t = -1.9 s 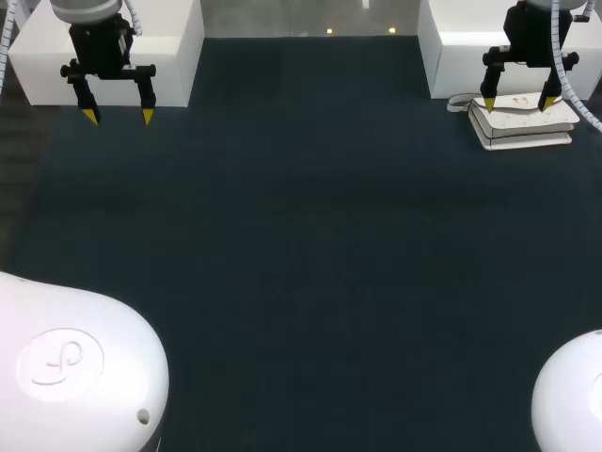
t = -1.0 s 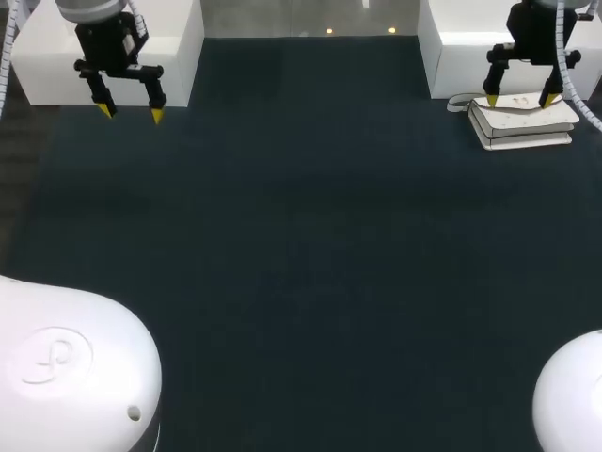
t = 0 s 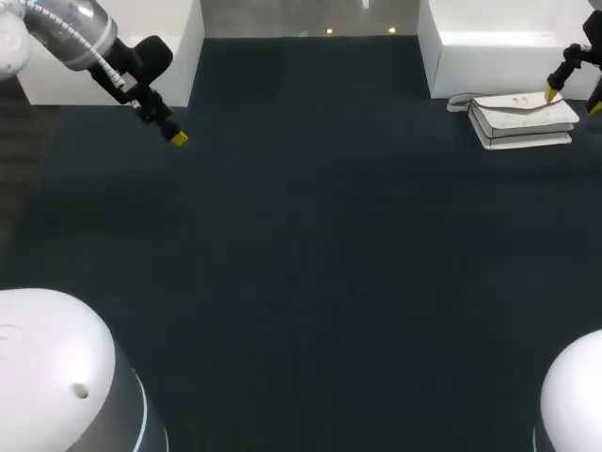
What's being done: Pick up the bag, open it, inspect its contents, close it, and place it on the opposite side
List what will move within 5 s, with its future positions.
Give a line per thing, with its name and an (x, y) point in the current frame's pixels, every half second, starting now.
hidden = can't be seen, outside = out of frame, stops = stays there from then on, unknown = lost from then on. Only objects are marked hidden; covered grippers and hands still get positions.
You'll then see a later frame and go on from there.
robot's left gripper: (173, 124) (191, 131) (206, 133) stops
robot's right gripper: (573, 102) (579, 104) (581, 104) (587, 105) (586, 110) (580, 106) (575, 108) (570, 108) (565, 112) (562, 115) (557, 118)

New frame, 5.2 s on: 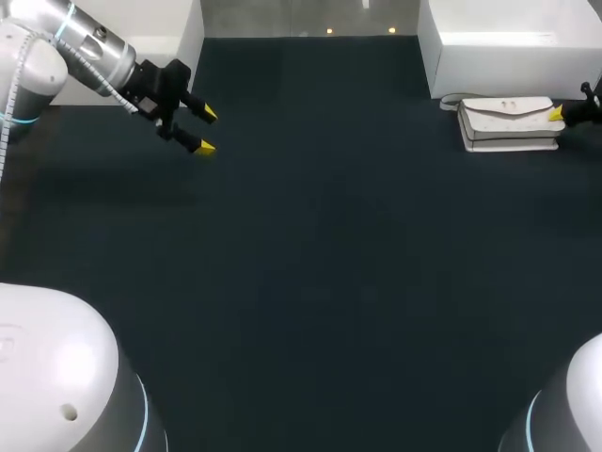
white flap handbag: (510, 124) (492, 133) (472, 153) (472, 153) (471, 154) (461, 162) (448, 171) (428, 181) (405, 187) (384, 186) (367, 183)
robot's right gripper: (555, 119) (538, 126) (517, 140) (517, 140) (516, 140) (510, 144) (496, 157) (477, 167) (453, 178) (431, 177) (408, 175)

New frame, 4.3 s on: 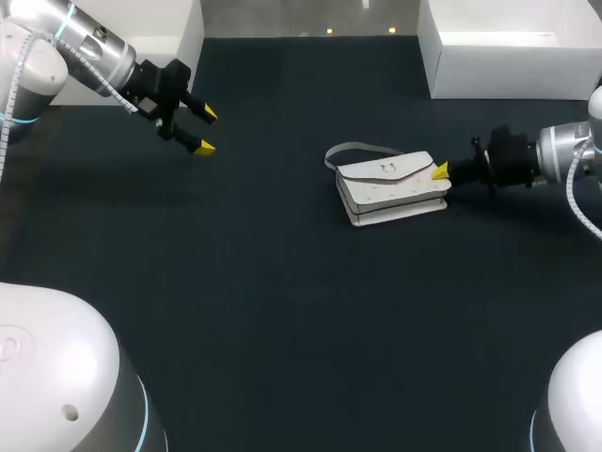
white flap handbag: (391, 187) (374, 184) (356, 181) (343, 181) (333, 183) (327, 185) stops
robot's right gripper: (439, 178) (418, 174) (399, 173) (387, 177) (378, 179) (370, 181) (375, 182) (388, 180) (383, 176) (377, 180) (372, 180)

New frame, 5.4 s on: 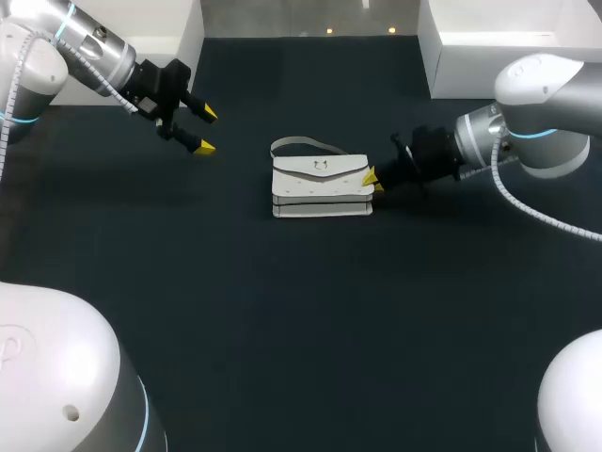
white flap handbag: (323, 186) (313, 180) (305, 175) (307, 169) stops
robot's left gripper: (208, 131) (208, 131) (208, 131) (208, 131) (208, 131) (208, 131) (208, 131) (215, 126) (230, 103) (239, 100) (243, 100)
robot's right gripper: (370, 184) (363, 179) (351, 174) (353, 167) (356, 163) (361, 160) (373, 149) (372, 152) (367, 159) (357, 171) (355, 182)

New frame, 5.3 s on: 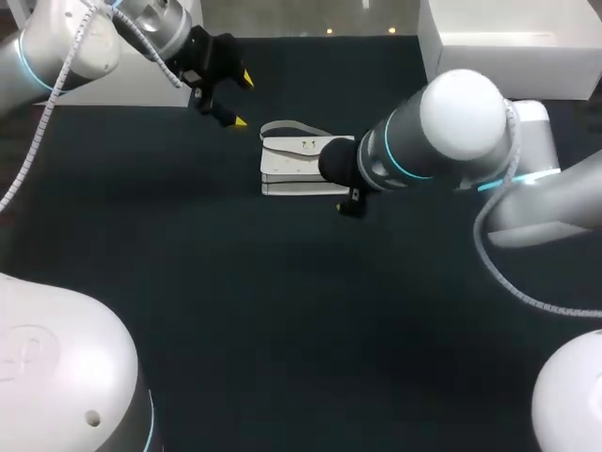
robot's left gripper: (243, 101) (250, 103) (259, 105) (266, 110) (269, 112) (275, 121) (276, 127) (278, 130) (281, 139) (285, 147) (288, 146)

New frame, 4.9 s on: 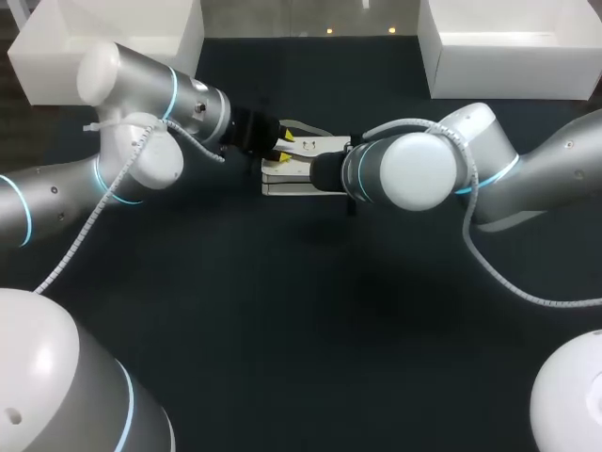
white flap handbag: (309, 165) (309, 165) (310, 163) (310, 162) (309, 161) (309, 160) (309, 160) (309, 159) (309, 155) (308, 153) (307, 148)
robot's left gripper: (287, 146) (291, 147) (293, 146) (291, 132) (285, 117) (287, 124) (288, 127) (291, 127) (292, 127) (293, 123) (292, 111)
robot's right gripper: (342, 171) (341, 171) (341, 171) (340, 169) (340, 171) (341, 171) (341, 171) (341, 171) (341, 171) (340, 169) (340, 154)

